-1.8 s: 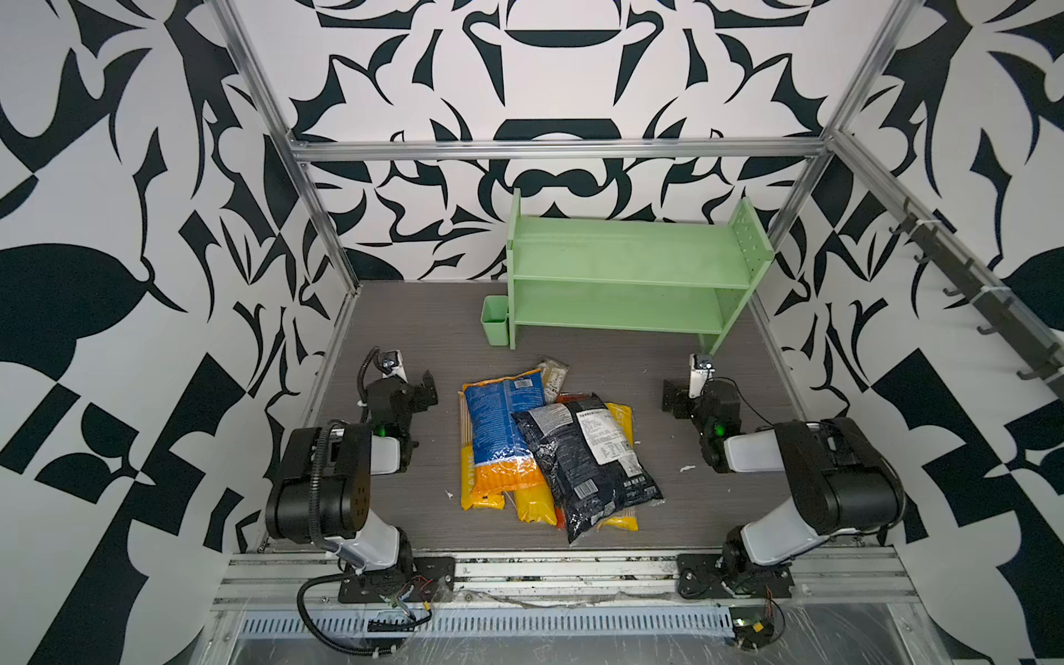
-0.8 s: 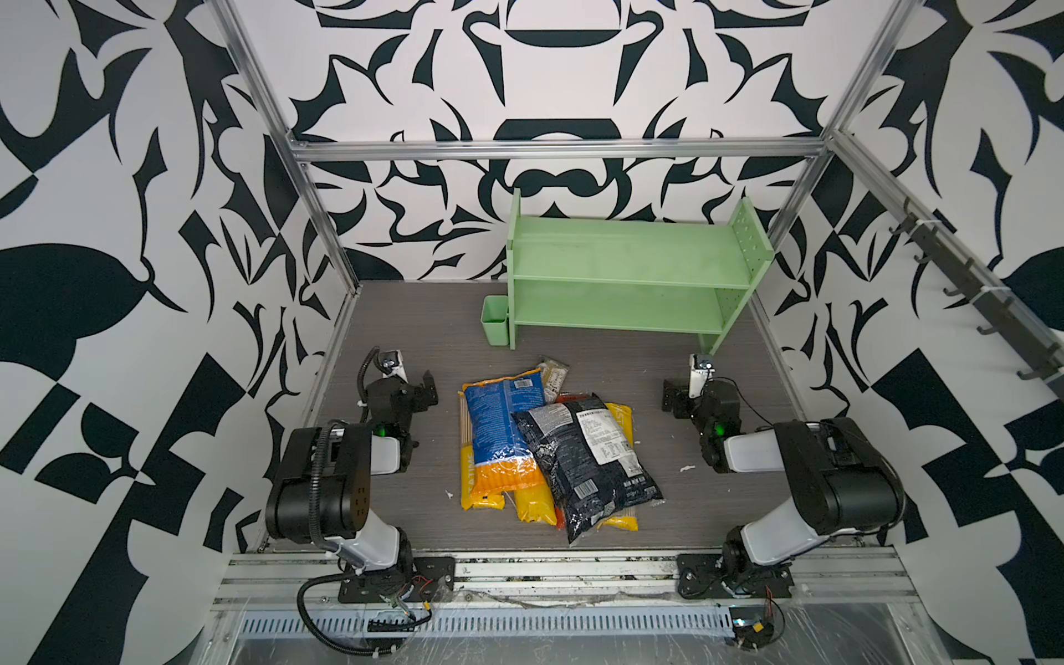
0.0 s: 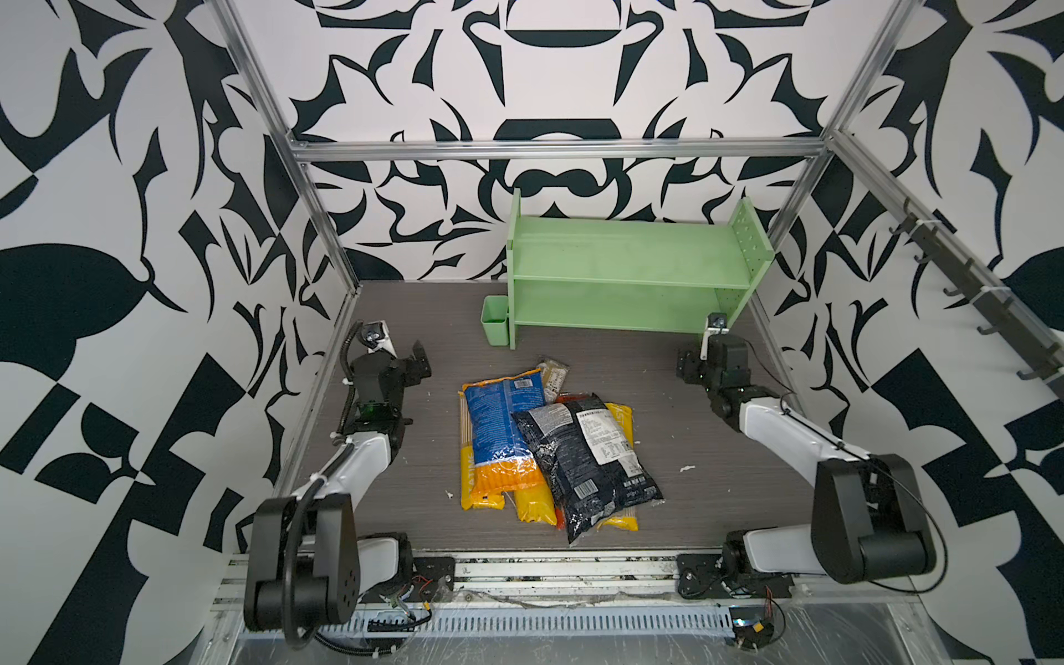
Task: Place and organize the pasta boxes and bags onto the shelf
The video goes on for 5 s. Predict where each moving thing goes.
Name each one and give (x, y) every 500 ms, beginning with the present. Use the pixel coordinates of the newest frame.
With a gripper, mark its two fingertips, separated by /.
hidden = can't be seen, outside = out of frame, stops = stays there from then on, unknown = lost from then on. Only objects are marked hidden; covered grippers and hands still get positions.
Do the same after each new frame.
black pasta bag: (587, 462) (587, 462) (587, 462) (587, 462) (589, 462) (601, 455) (608, 439) (615, 403) (616, 345) (630, 293) (643, 257)
robot's left gripper: (373, 351)/(418, 342) (395, 346)/(438, 335) (383, 351)/(430, 339) (374, 353)/(423, 340) (376, 355)/(425, 342) (379, 354)/(427, 341) (396, 349)/(440, 337) (422, 324)/(465, 313) (460, 279)/(504, 272) (488, 255)/(532, 251) (499, 251)/(542, 248)
robot's right gripper: (682, 353)/(718, 355) (613, 401)/(654, 387) (562, 454)/(601, 424) (542, 482)/(576, 448) (551, 479)/(584, 449) (582, 459)/(606, 441) (601, 427)/(607, 423) (610, 397)/(618, 395) (609, 337)/(617, 335) (632, 280)/(640, 277) (632, 238)/(640, 235)

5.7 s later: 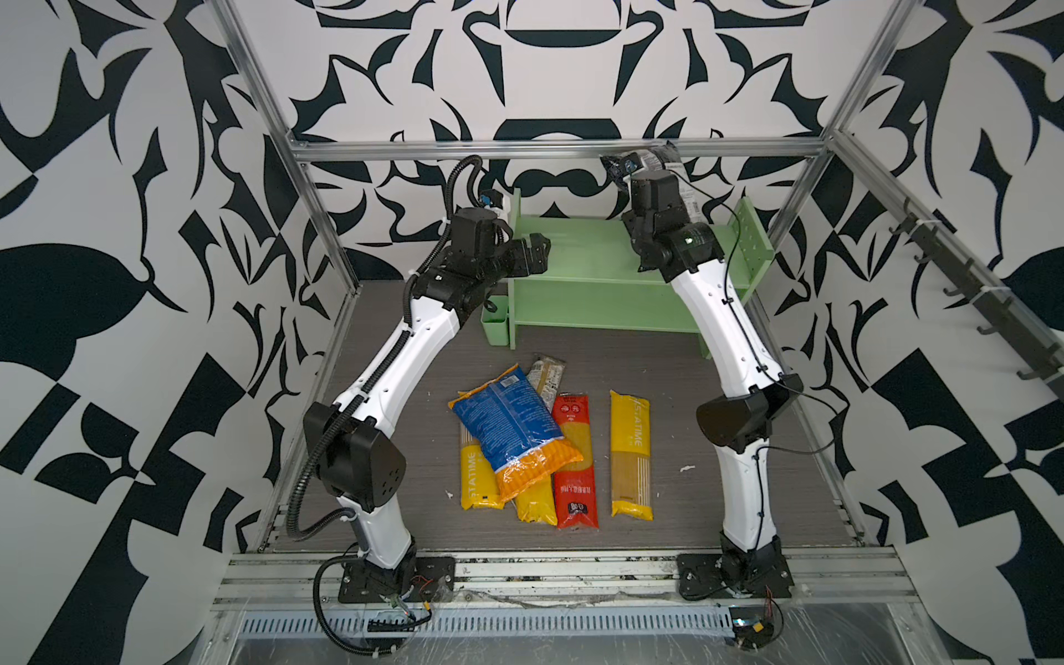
black pasta bag: (660, 206) (688, 213) (687, 222) (680, 235) (676, 239) stops
robot's left gripper: (509, 247)/(551, 244) (509, 247)/(552, 244) (510, 254)/(552, 252) (506, 266)/(548, 264) (526, 262)/(570, 263) (563, 247)/(592, 246) (592, 246)/(616, 243) (597, 255)/(620, 252) (572, 260)/(603, 260) (496, 328)/(539, 326) (457, 412)/(491, 398)
robot's right gripper: (656, 202)/(664, 198) (684, 206)/(691, 202) (677, 220)/(692, 214) (667, 232)/(714, 221) (661, 226)/(712, 221) (684, 234)/(740, 234) (698, 268)/(755, 272) (668, 299)/(711, 309) (648, 292)/(682, 303) (596, 351)/(637, 352) (561, 402)/(595, 404)

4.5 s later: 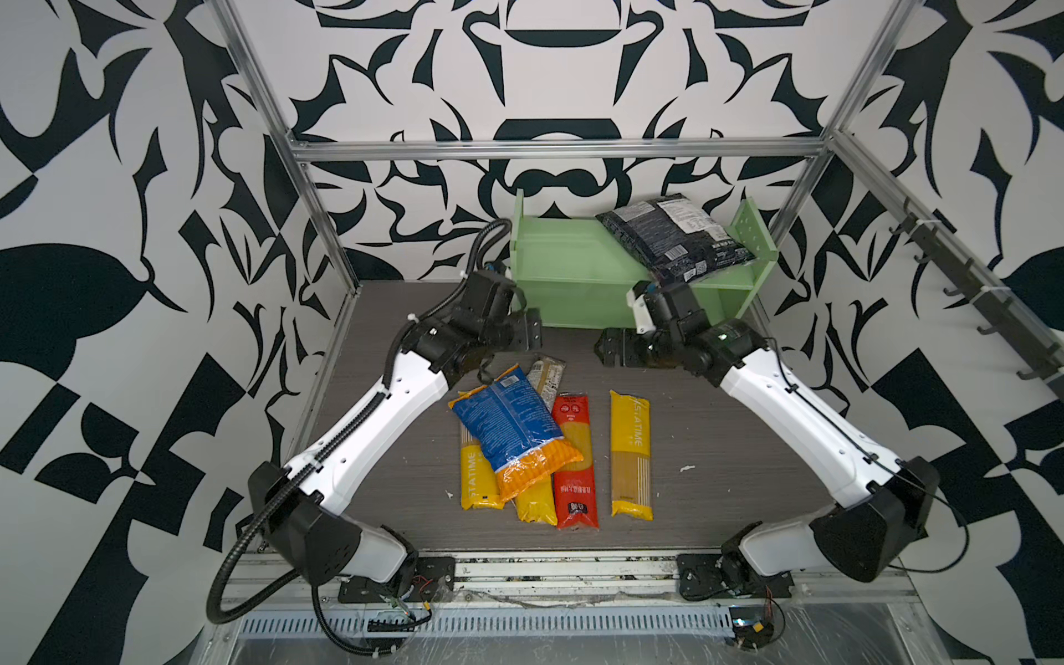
blue and orange pasta bag: (515, 432) (515, 432) (516, 432) (518, 432) (522, 428) (525, 416) (528, 405) stops
clear and navy spaghetti pack: (535, 401) (535, 401) (535, 401) (536, 401) (540, 400) (547, 399) (554, 398) (555, 397) stops
robot's left gripper: (496, 327)/(539, 326) (457, 412)/(491, 398) (459, 445)/(487, 427) (466, 444)/(493, 426) (481, 431)/(499, 420) (502, 411)/(510, 406) (515, 398)/(522, 394) (522, 394)/(527, 391) (528, 393)/(531, 391) stops
robot's right gripper: (596, 351)/(637, 352) (561, 402)/(595, 404) (549, 410)/(580, 412) (542, 422)/(570, 420) (532, 422)/(557, 419) (530, 418)/(551, 418) (528, 412)/(552, 415) (527, 408)/(551, 414) (525, 405)/(547, 411) (519, 403)/(546, 411) (522, 404)/(533, 407)

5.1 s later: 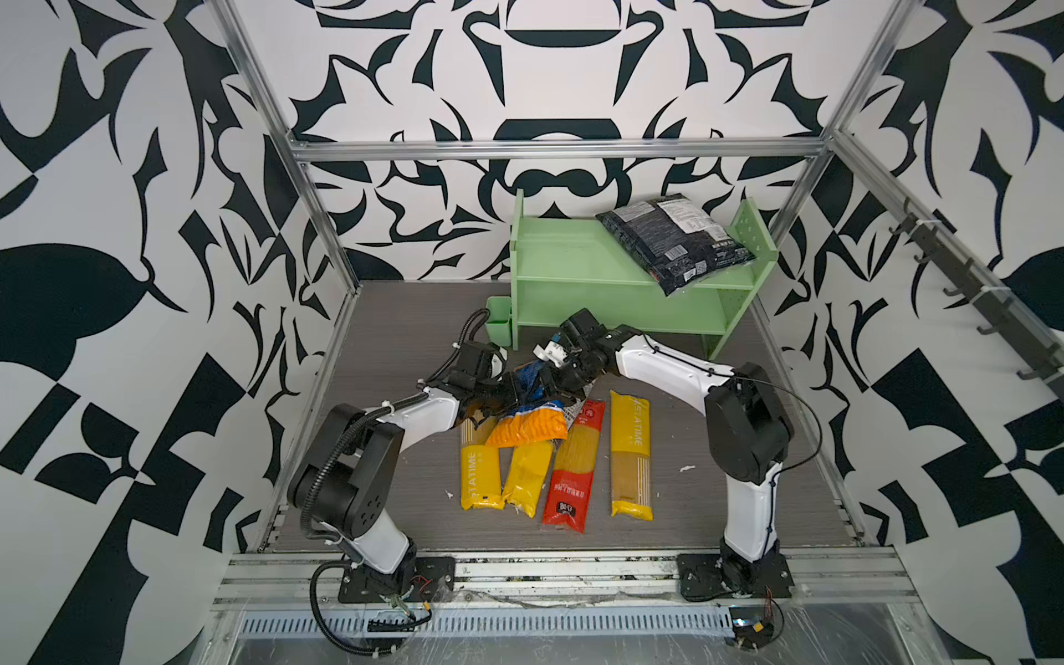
blue and orange pasta bag: (530, 401) (528, 399) (532, 393) (563, 372) (605, 308) (593, 272) (583, 242) (579, 241) stops
robot's left gripper: (528, 400)/(537, 396) (495, 401)/(520, 393) (460, 380)/(498, 374) (448, 322)/(494, 316) (467, 278)/(511, 272) (477, 259)/(520, 257) (464, 253)/(508, 253) (464, 257)/(507, 254) (473, 269)/(513, 261) (475, 272)/(514, 262) (467, 267)/(509, 259)
robot's right gripper: (523, 404)/(533, 407) (518, 396)/(527, 399) (523, 383)/(532, 385) (560, 374)/(569, 374) (600, 298)/(609, 299) (576, 245)/(586, 245) (579, 230)/(587, 231) (567, 228)/(581, 234) (588, 229)/(612, 236) (597, 234)/(617, 239) (588, 233)/(602, 236)

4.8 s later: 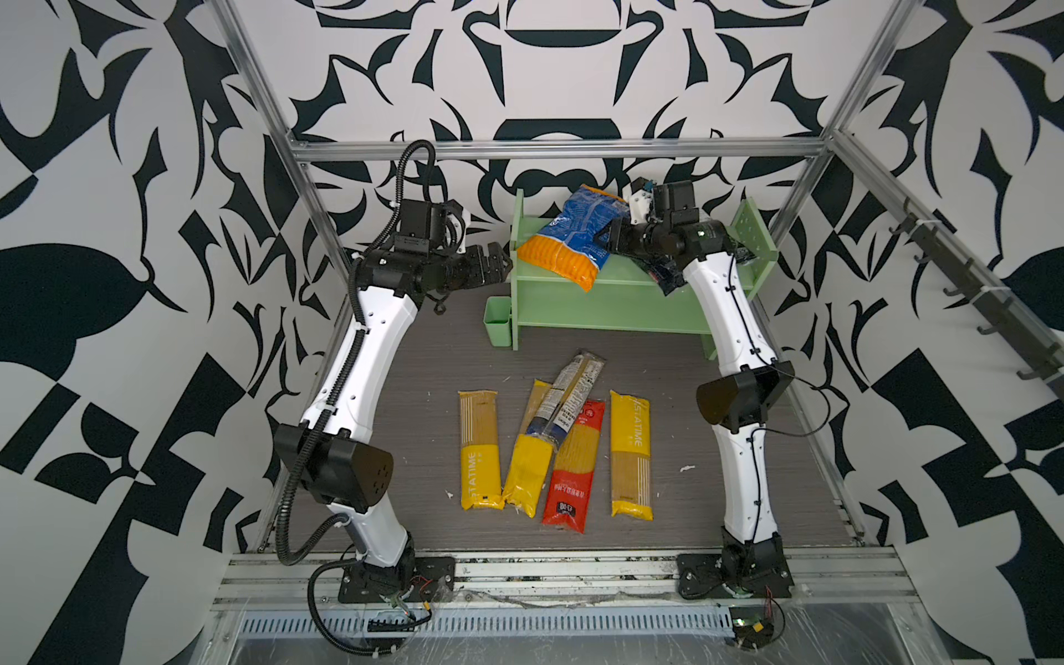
robot's left gripper: (470, 273)/(510, 264) (468, 267)/(510, 260) (471, 281)/(512, 273) (460, 301)/(501, 292) (454, 308)/(497, 299) (453, 308)/(496, 299) (454, 307)/(496, 296) (454, 306)/(497, 296) (453, 306)/(495, 296) (458, 335)/(500, 325) (486, 353)/(528, 352)
robot's right gripper: (592, 237)/(606, 241) (579, 232)/(604, 237) (588, 234)/(618, 238) (570, 266)/(598, 268) (570, 275)/(594, 276) (580, 280)/(590, 279) (600, 283)/(606, 283) (606, 272)/(612, 271) (603, 276)/(638, 271) (607, 306)/(653, 299) (637, 358)/(686, 352)

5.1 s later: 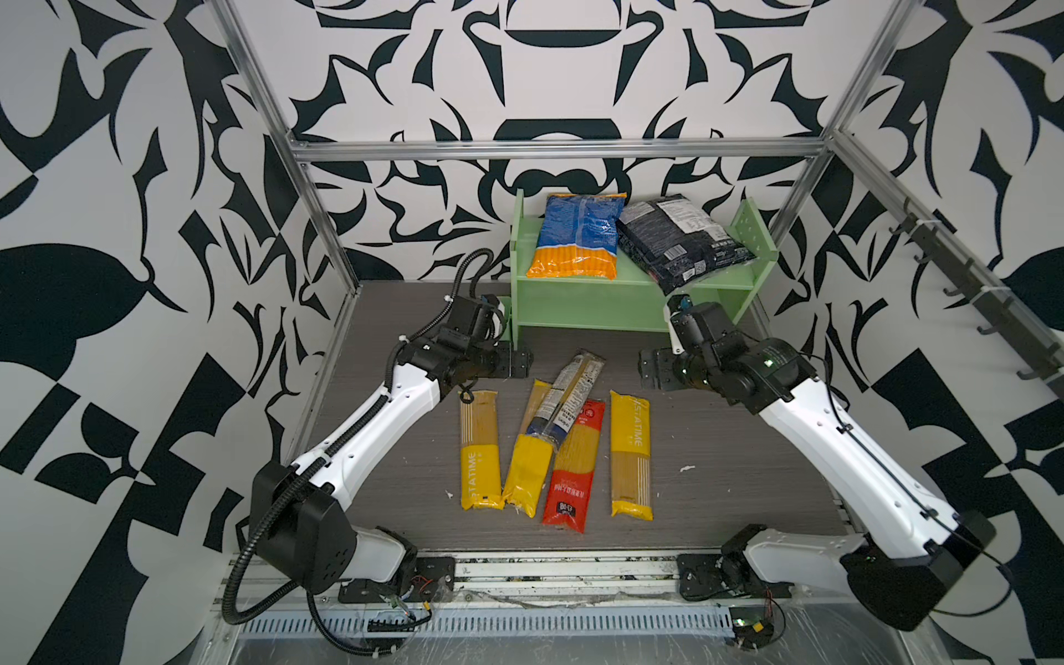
clear and navy spaghetti pack: (565, 397) (565, 397) (565, 397) (562, 397) (567, 397) (573, 396) (586, 398) (596, 405) (595, 403) (589, 393) (583, 381)
robot's left gripper: (491, 359)/(533, 360) (493, 393)/(535, 398) (437, 372)/(482, 369) (412, 388)/(461, 385) (410, 394)/(459, 392) (412, 394)/(461, 393) (418, 381)/(467, 379) (432, 352)/(479, 349) (435, 340)/(482, 338) stops
robot's right gripper: (639, 367)/(688, 362) (620, 394)/(666, 394) (556, 414)/(600, 412) (531, 415)/(574, 418) (534, 427)/(575, 431) (555, 426)/(574, 429) (573, 429)/(591, 431) (594, 438)/(611, 440) (592, 435)/(607, 439) (588, 427)/(602, 431) (585, 405)/(598, 408)

